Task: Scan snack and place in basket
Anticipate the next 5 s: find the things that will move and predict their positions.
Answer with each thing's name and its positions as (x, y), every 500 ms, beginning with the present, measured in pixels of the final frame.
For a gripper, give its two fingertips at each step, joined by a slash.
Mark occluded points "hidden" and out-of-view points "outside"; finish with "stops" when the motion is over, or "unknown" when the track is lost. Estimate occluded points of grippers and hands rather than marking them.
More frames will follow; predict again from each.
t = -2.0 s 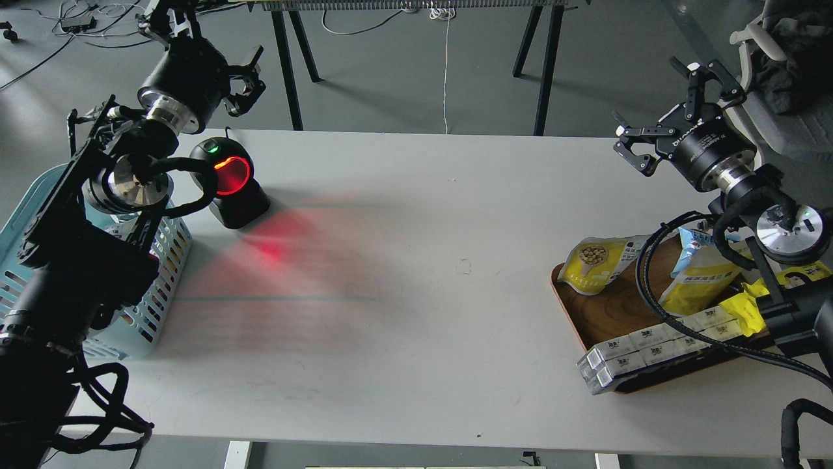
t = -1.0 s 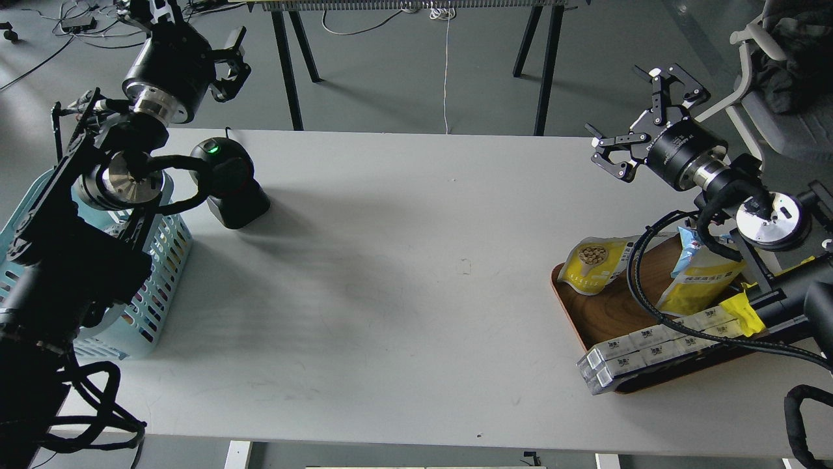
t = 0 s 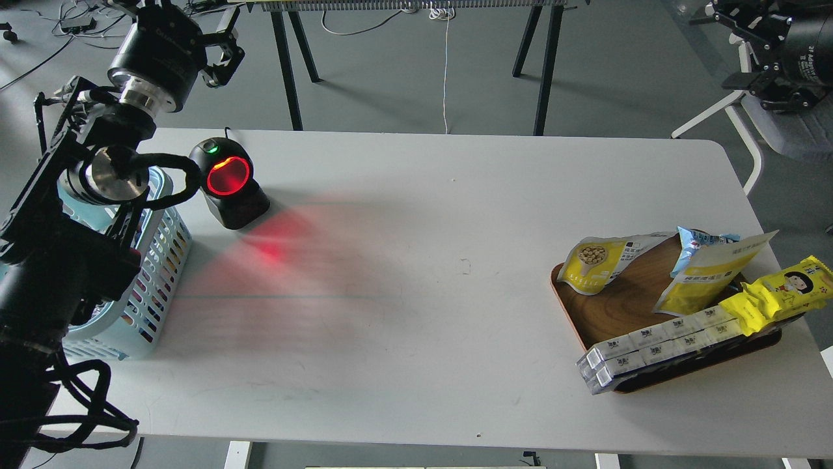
yellow and white snack pouch: (608, 261) (608, 261) (608, 261) (608, 261) (608, 261) (611, 266) (598, 198) (508, 127) (409, 134) (398, 167) (405, 198)
robot's left gripper: outside/(245, 23) outside/(234, 20) outside/(229, 20) outside/(229, 19) outside/(225, 18) outside/(225, 14) outside/(220, 12) outside/(215, 10) outside stops
robot's right gripper: (693, 31)/(721, 90) (619, 88)/(655, 146) (615, 170)/(650, 226) (615, 233)/(643, 270) (608, 246)/(623, 268) (620, 254)/(620, 254) (625, 192)/(625, 192) (535, 67)/(535, 67) (402, 118)/(402, 118) (420, 135)/(420, 135) (414, 180)/(415, 182)

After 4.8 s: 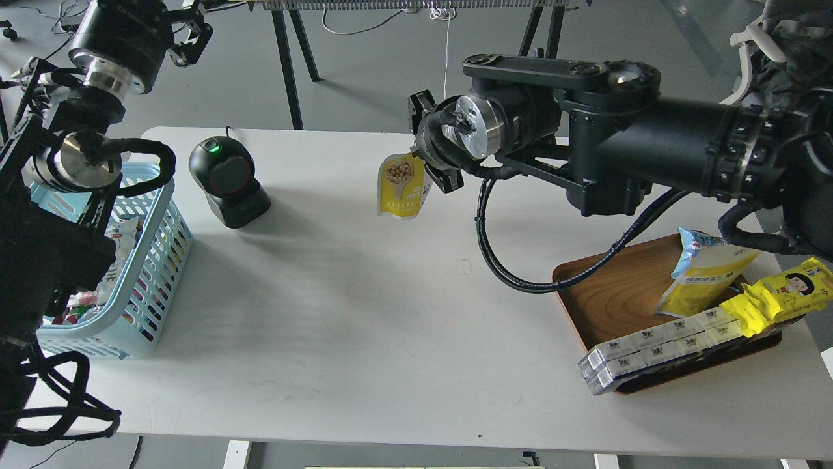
yellow and white snack pouch: (405, 184) (406, 223) (409, 221) (410, 220) (410, 220) (410, 220) (410, 220) (410, 220) (410, 220) (409, 210) (403, 152)
robot's left gripper: outside outside outside/(211, 1) outside outside (271, 62)/(215, 43) (405, 148)/(354, 105) (449, 194)/(404, 154) (424, 208)/(409, 196) (411, 203)/(411, 203) (396, 159)/(396, 159)
robot's right gripper: (421, 162)/(421, 163) (409, 173)/(426, 208) (377, 100)/(405, 159) outside/(456, 8) outside/(610, 35) (699, 45)/(644, 91) (715, 66)/(661, 110) (702, 41)/(649, 90) (697, 43)/(645, 91) stops

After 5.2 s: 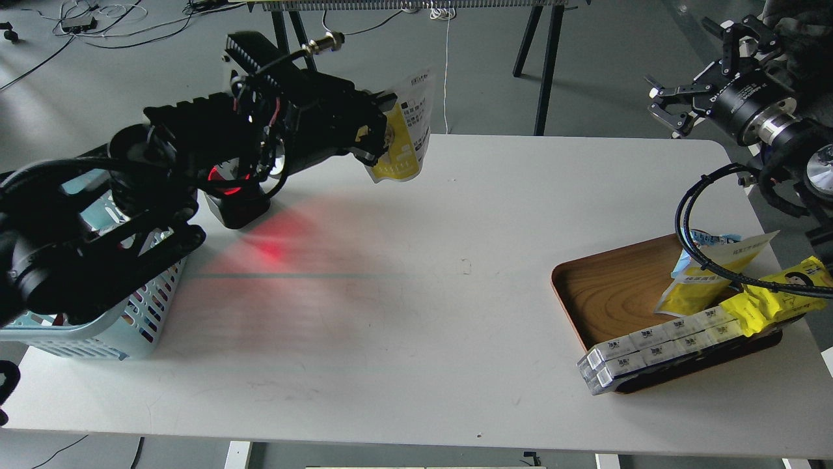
yellow and white snack pouch: (401, 128) (264, 66) (185, 77) (220, 141) (242, 160) (251, 176) (270, 183) (276, 199) (268, 216) (263, 212) (255, 208)
robot's left gripper: (385, 103)/(385, 103) outside (154, 41)/(154, 41) (186, 120)/(186, 120) (214, 138)/(214, 138) (225, 154)/(225, 154) (240, 166)/(240, 166) (256, 180)/(256, 180) (246, 196)/(246, 196) (244, 188)/(244, 188) (240, 184)/(240, 184)
robot's right gripper: (694, 35)/(642, 84) (690, 23)/(637, 73) (678, 14)/(625, 65) (676, 15)/(624, 67) (676, 16)/(625, 67) (677, 18)/(626, 70) (677, 19)/(626, 70) (676, 21)/(625, 72) stops

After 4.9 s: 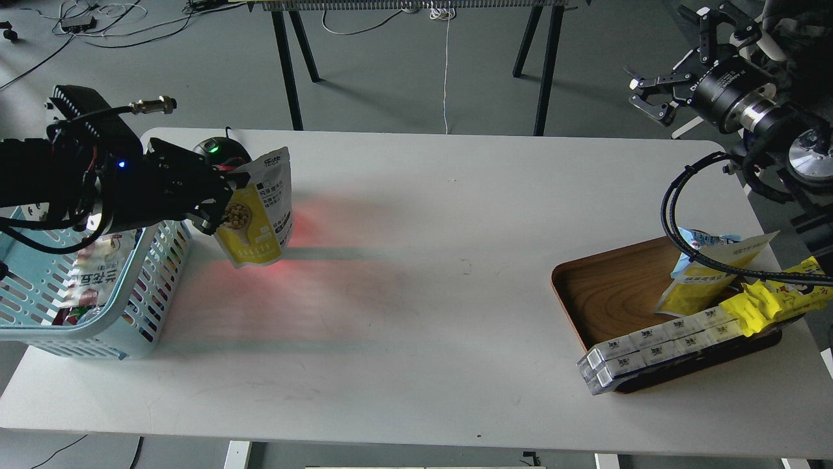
yellow and white snack pouch: (254, 208) (267, 200) (278, 190) (288, 179) (286, 182) (218, 167) (110, 141) (13, 127) (24, 206) (34, 256) (33, 278)
robot's left gripper: (240, 184)/(240, 184) (262, 167)/(262, 167) (281, 152)/(281, 152) (279, 150)/(279, 150) (276, 158)/(276, 158) (205, 109)/(205, 109) outside outside outside (11, 240)/outside outside

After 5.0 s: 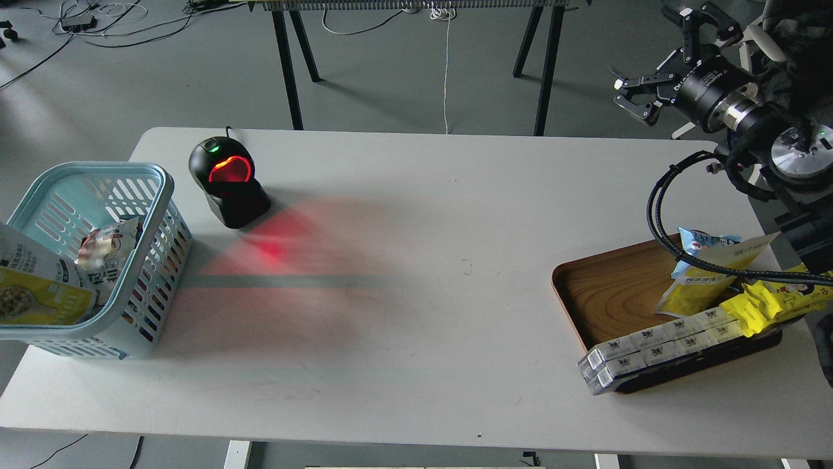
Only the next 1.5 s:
robot's left gripper: outside outside (188, 6)/(234, 65) unknown
robot's right gripper: (655, 24)/(607, 76) (635, 10)/(587, 67) (649, 41)/(602, 95) unknown

